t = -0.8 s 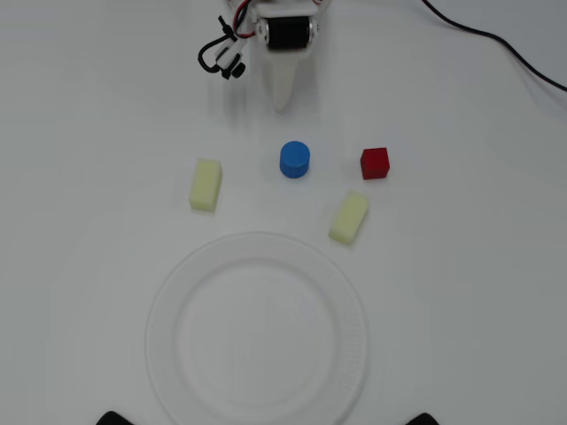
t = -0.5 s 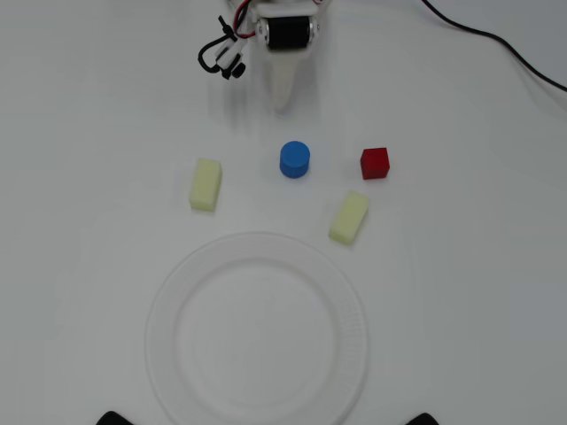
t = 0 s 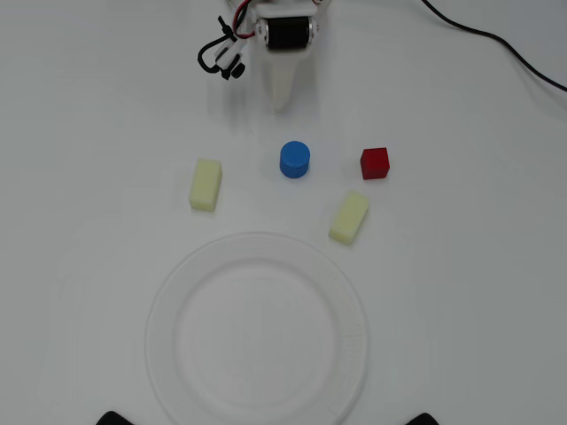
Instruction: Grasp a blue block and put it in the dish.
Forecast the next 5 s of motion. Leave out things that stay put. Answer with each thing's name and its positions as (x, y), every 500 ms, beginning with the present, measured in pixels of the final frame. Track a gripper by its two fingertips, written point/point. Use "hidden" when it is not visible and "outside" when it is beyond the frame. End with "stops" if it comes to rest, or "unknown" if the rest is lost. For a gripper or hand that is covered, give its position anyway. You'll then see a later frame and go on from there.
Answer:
blue cylindrical block: (295, 159) (295, 159) (295, 159) (295, 159) (295, 159) (286, 199) (277, 238) (270, 277) (271, 311) (272, 332) (272, 332)
white robot gripper: (279, 110)/(278, 112) (288, 89)/(285, 92) (292, 121)/(286, 118) (296, 153)/(286, 144) (300, 184)/(287, 170) (291, 223)/(279, 208) (282, 261)/(271, 245) (274, 296)/(265, 281) (269, 316)/(265, 308) (267, 271)/(263, 261) (270, 161)/(260, 146)

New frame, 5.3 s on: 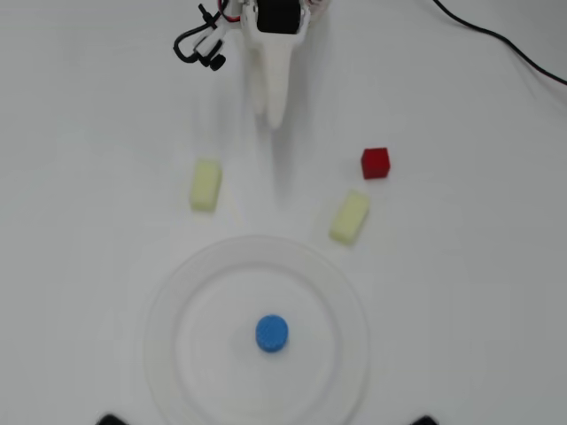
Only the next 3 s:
white robot gripper: (275, 127)/(260, 115) (268, 130)/(261, 125) (270, 115)/(268, 118) (273, 110)/(272, 112) stops

